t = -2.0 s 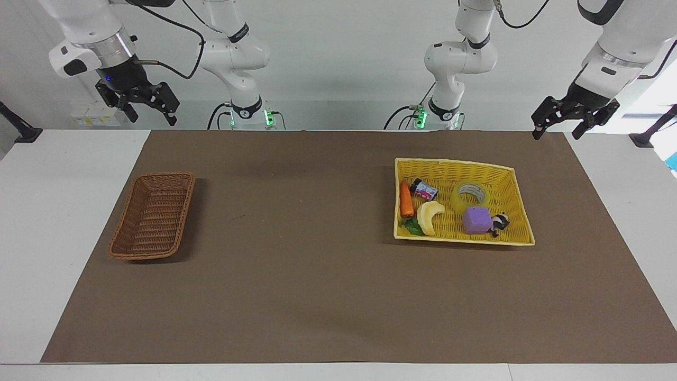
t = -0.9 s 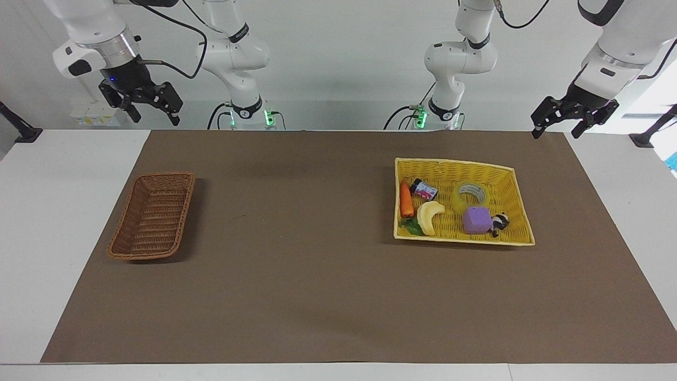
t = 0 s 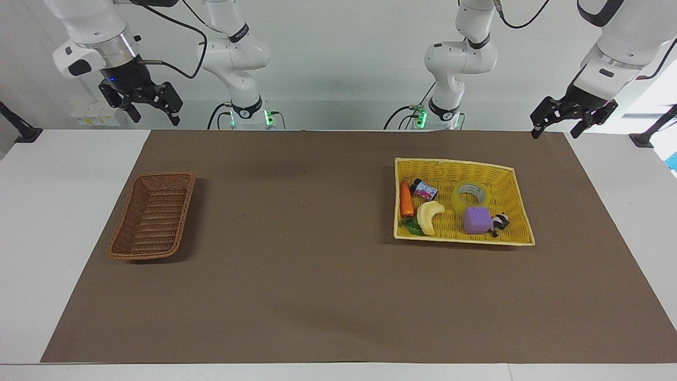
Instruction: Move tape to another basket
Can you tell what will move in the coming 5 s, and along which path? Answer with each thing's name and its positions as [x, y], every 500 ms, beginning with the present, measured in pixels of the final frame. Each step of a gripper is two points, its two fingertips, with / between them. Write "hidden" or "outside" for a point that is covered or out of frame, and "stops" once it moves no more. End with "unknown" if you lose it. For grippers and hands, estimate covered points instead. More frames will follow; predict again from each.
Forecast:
yellow tape roll: [471, 197] [471, 197] [471, 197] [471, 197] [471, 197] [471, 197] [477, 189] [497, 173] [522, 148] [526, 143] [495, 143]
robot's left gripper: [537, 136]/[574, 135] [528, 140]/[563, 139] [517, 147]/[550, 146] [501, 180]/[532, 179] [474, 200]/[502, 200] [474, 202]/[482, 201] [483, 192]/[490, 191] [505, 178]/[512, 177] [534, 152]/[542, 152] [531, 150]/[539, 149] [483, 148]/[491, 147]
robot's right gripper: [139, 119]/[176, 122] [139, 119]/[176, 122] [139, 119]/[176, 122] [139, 119]/[176, 122] [139, 119]/[176, 122] [139, 119]/[176, 122] [139, 119]/[176, 122] [139, 119]/[176, 122] [139, 119]/[176, 122] [148, 115]/[185, 117] [186, 114]/[223, 110]

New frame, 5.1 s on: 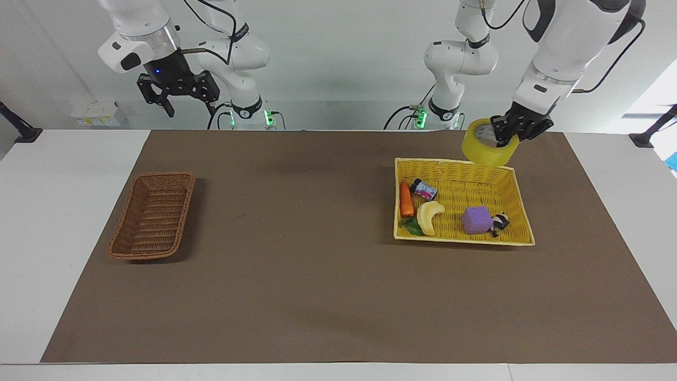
yellow tape roll: [490, 143] [401, 135] [354, 141] [325, 143] [320, 139] [314, 137] [307, 142] [274, 142] [215, 145] [173, 175] [167, 189]
robot's left gripper: [474, 146]/[482, 146] [414, 138]/[422, 138] [363, 154]/[370, 155] [333, 150]/[340, 152] [327, 146]/[335, 148] [319, 140]/[333, 145] [333, 118]/[364, 131] [401, 146]/[435, 149] [469, 160]/[505, 161] [523, 147]/[561, 147] [531, 134]/[571, 135]
robot's right gripper: [192, 114]/[229, 109] [249, 126]/[282, 113] [286, 135]/[314, 119] [298, 144]/[325, 127] [299, 140]/[315, 129] [295, 140]/[310, 130] [283, 144]/[297, 135] [221, 140]/[232, 133] [173, 143]/[184, 139] [152, 176]/[162, 172] [145, 194]/[156, 189]

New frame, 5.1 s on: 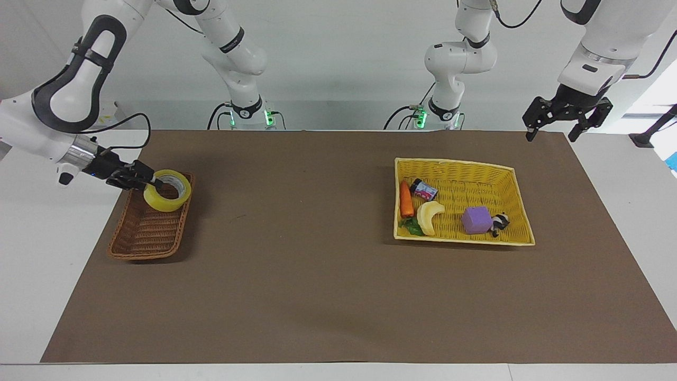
yellow tape roll: [167, 190] [160, 203] [159, 208] [157, 210] [153, 215] stops
robot's right gripper: [145, 195]/[155, 190] [143, 202]/[154, 197] [142, 207]/[156, 200] [122, 215]/[149, 205] [128, 211]/[161, 204] [162, 186]/[197, 188] [148, 147]/[183, 151] [143, 117]/[179, 122] [151, 117]/[186, 123] [153, 117]/[188, 122] [157, 116]/[193, 121]

